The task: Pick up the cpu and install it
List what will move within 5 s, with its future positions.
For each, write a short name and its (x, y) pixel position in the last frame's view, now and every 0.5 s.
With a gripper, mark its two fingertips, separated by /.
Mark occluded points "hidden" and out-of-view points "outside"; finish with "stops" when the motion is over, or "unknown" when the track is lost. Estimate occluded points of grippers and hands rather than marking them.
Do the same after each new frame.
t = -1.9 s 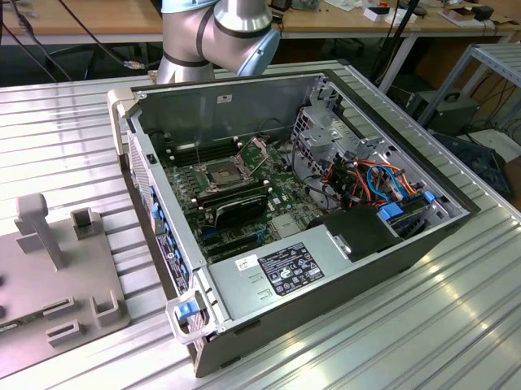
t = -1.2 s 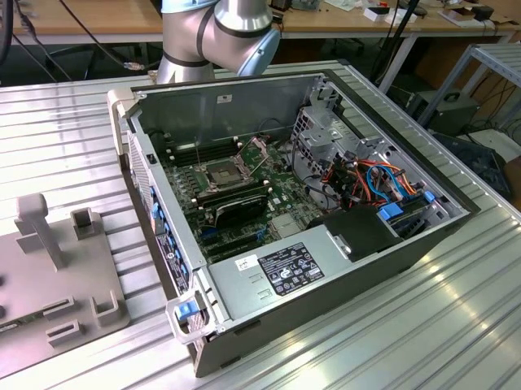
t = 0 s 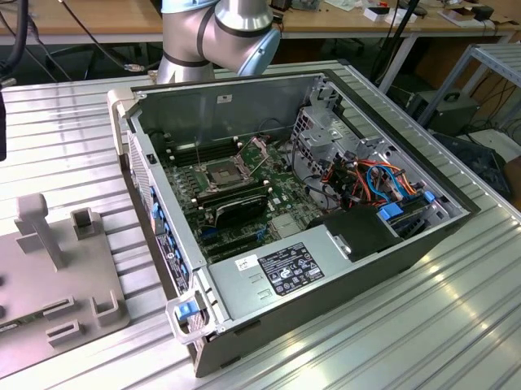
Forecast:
gripper: outside outside outside outside outside outside outside outside outside outside (17, 187)/outside

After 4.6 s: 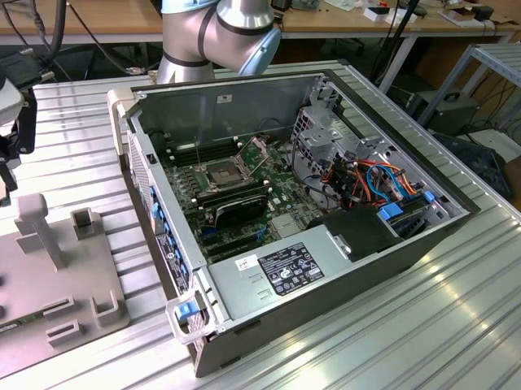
gripper: (10, 188)/outside (17, 187)/outside (18, 187)/outside (20, 186)/outside (21, 186)/outside (22, 186)/outside (23, 186)/outside stops

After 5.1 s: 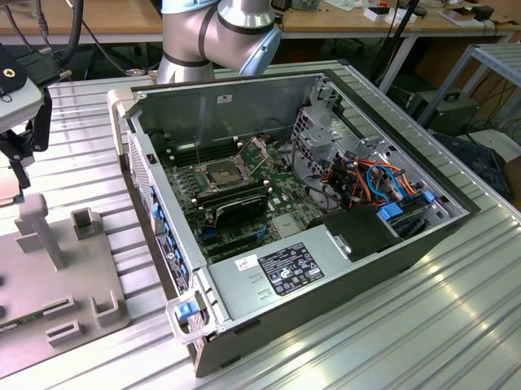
silver square CPU chip: (0, 190) (0, 189) (0, 189) (0, 188) (1, 188) (3, 187) (7, 187) (10, 186) (12, 186) (16, 185) (23, 183)
gripper: (27, 185)/outside (29, 184)/outside (31, 184)/outside (31, 184)/outside (33, 184)/outside (36, 183)/outside (41, 182)/outside (43, 182)/outside (43, 182)/outside (47, 181)/outside (54, 179)/(3, 192)

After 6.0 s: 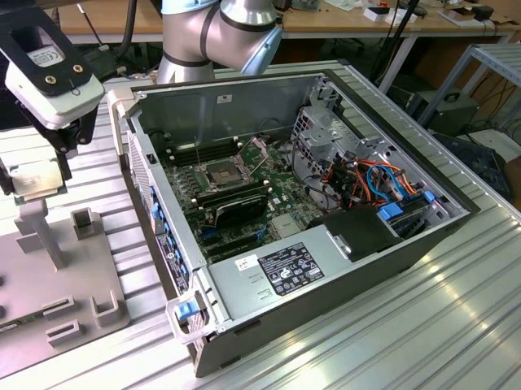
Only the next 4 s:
silver square CPU chip: (37, 180) (45, 179) (52, 178) (59, 176) (66, 175) (72, 174) (78, 173) (84, 171) (88, 171)
gripper: (67, 177)/(18, 188) (75, 175)/(26, 187) (81, 174)/(33, 185) (87, 172)/(41, 184) (95, 171)/(49, 182) (102, 169)/(57, 180) (106, 169)/(61, 179) (109, 168)/(66, 179) (113, 167)/(70, 178)

